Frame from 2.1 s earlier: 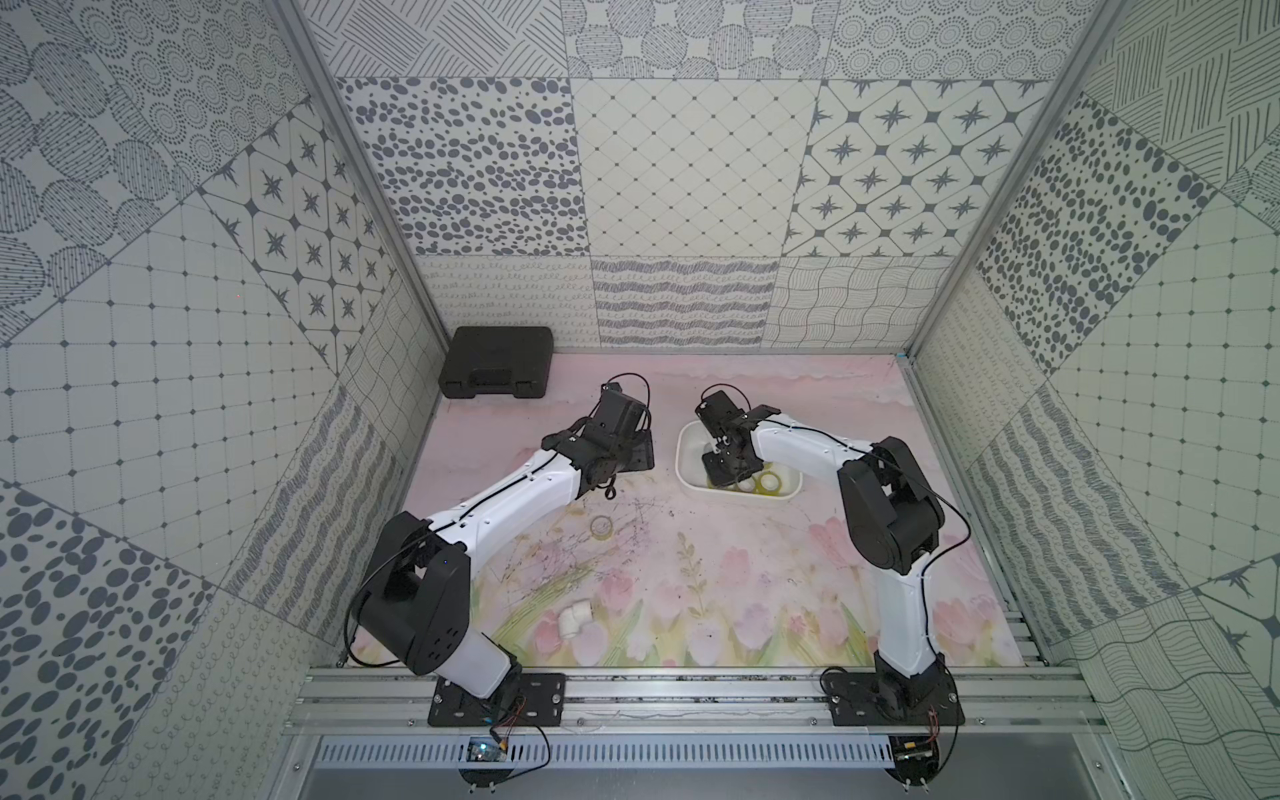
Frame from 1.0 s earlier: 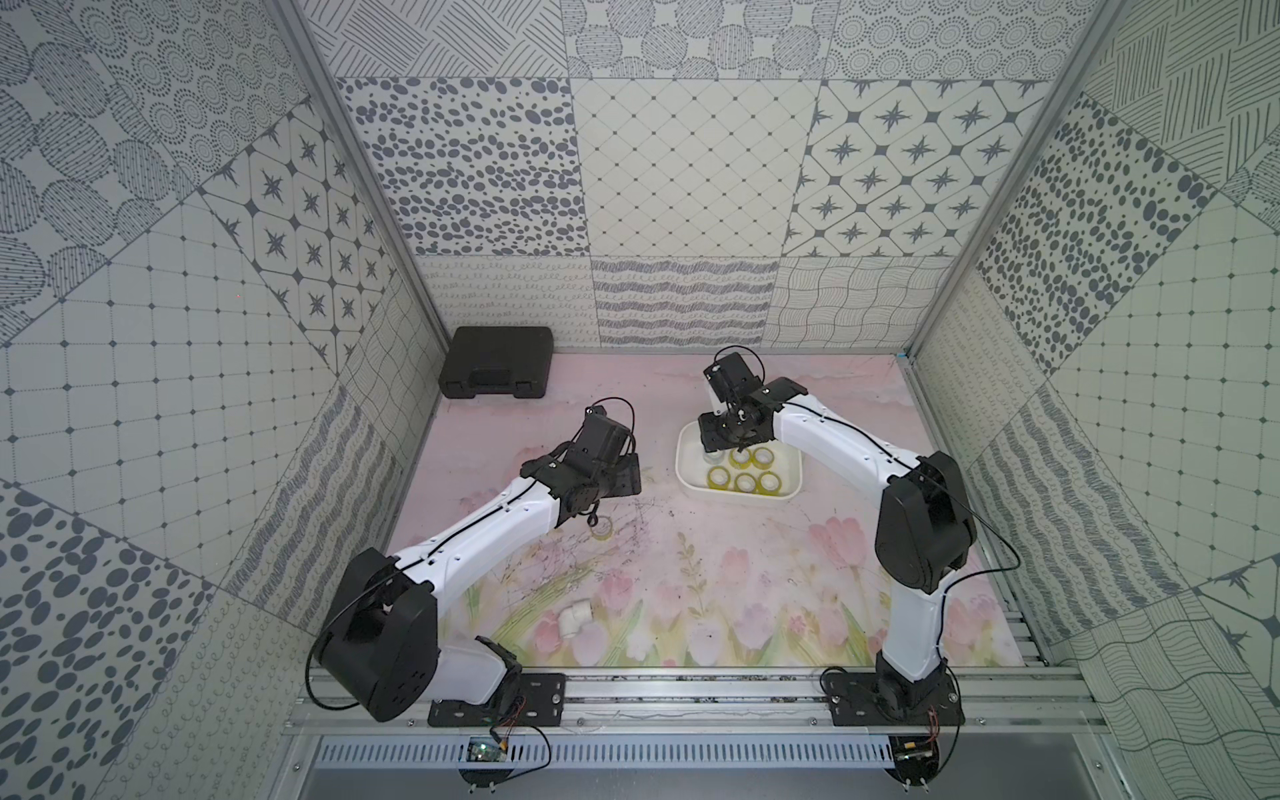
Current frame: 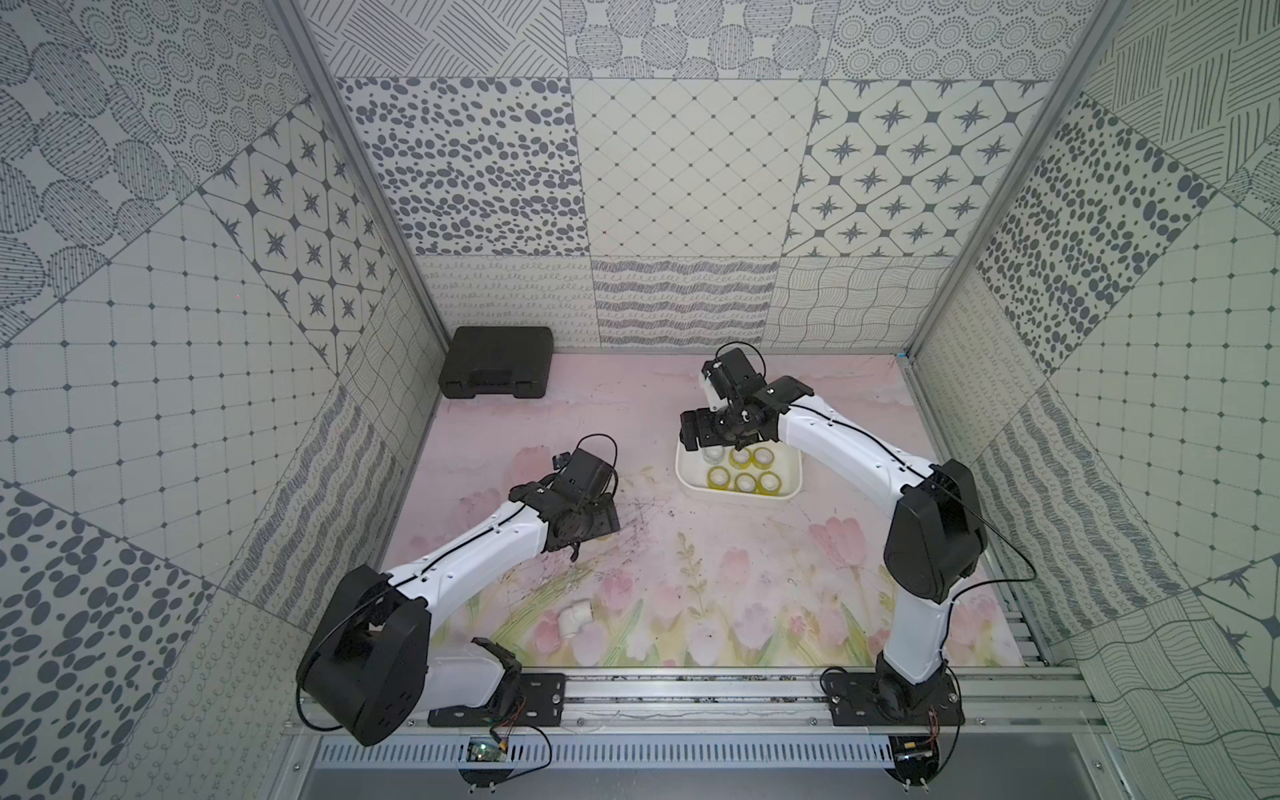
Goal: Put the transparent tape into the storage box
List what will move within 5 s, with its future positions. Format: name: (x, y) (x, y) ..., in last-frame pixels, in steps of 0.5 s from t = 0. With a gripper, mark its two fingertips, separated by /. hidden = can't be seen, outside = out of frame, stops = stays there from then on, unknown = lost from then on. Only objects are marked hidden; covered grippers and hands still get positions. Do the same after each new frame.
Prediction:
robot's left gripper: (566, 530)/(608, 517) (559, 547)/(597, 531) (571, 538)/(602, 524) (578, 537)/(596, 528) (587, 529)/(590, 527) (590, 503)/(594, 502) (611, 462)/(615, 461) (656, 444)/(660, 445) (689, 443)/(692, 445) (700, 452)/(702, 454) (692, 456)/(694, 458)
robot's right gripper: (681, 438)/(723, 433) (679, 436)/(723, 431) (680, 434)/(722, 430) (680, 434)/(722, 430) (680, 434)/(722, 430) (678, 426)/(722, 423) (689, 418)/(734, 419) (709, 406)/(753, 411) (735, 400)/(779, 410) stops

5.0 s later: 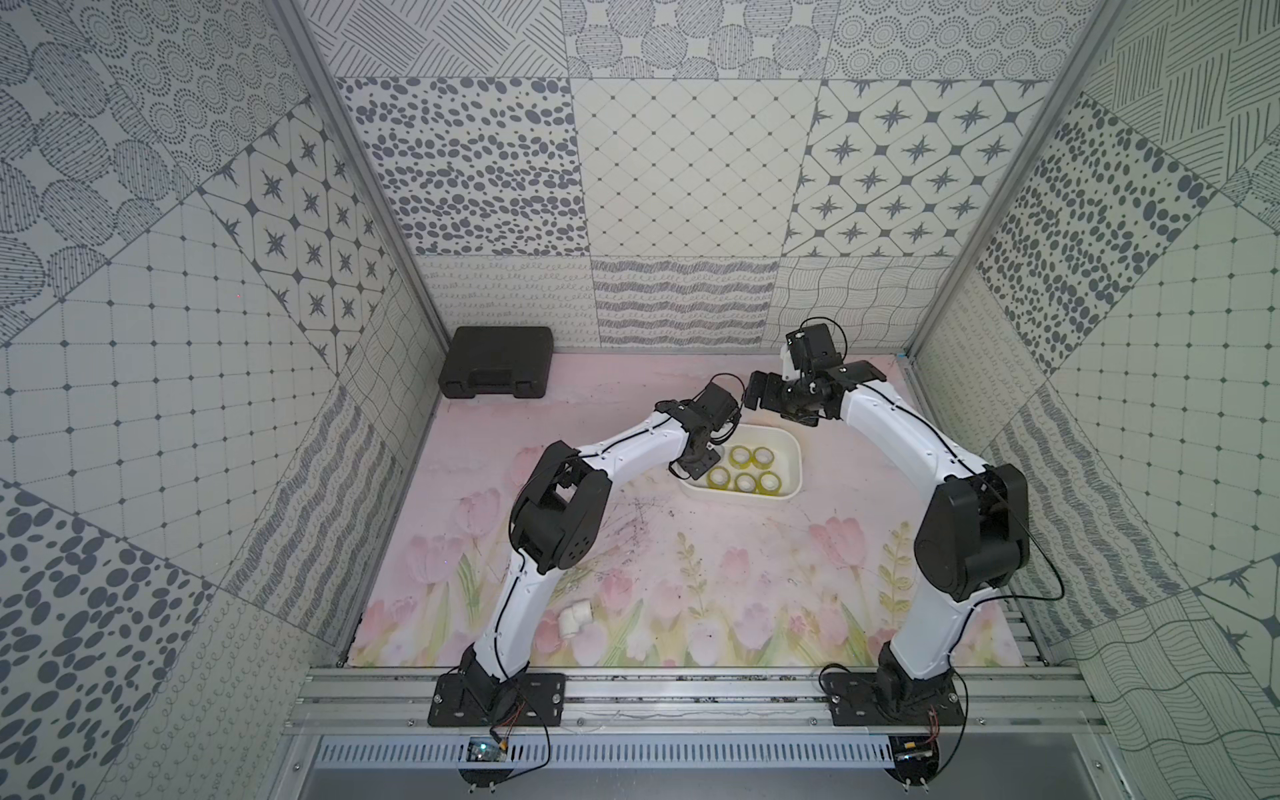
robot's left gripper: (692, 456)/(694, 458) (689, 462)/(692, 464) (685, 457)/(694, 468) (682, 440)/(698, 455) (639, 416)/(682, 438) (589, 432)/(639, 442) (541, 452)/(591, 452) (509, 477)/(558, 469) (503, 481)/(551, 472) (512, 484)/(558, 478) (516, 473)/(562, 468)
robot's right gripper: (744, 398)/(785, 411) (743, 398)/(784, 411) (742, 399)/(783, 412) (740, 399)/(782, 412) (755, 393)/(800, 401) (782, 419)/(828, 425) (808, 431)/(854, 438) (837, 449)/(884, 458) (821, 456)/(865, 459) (813, 455)/(856, 455) (812, 456)/(855, 455)

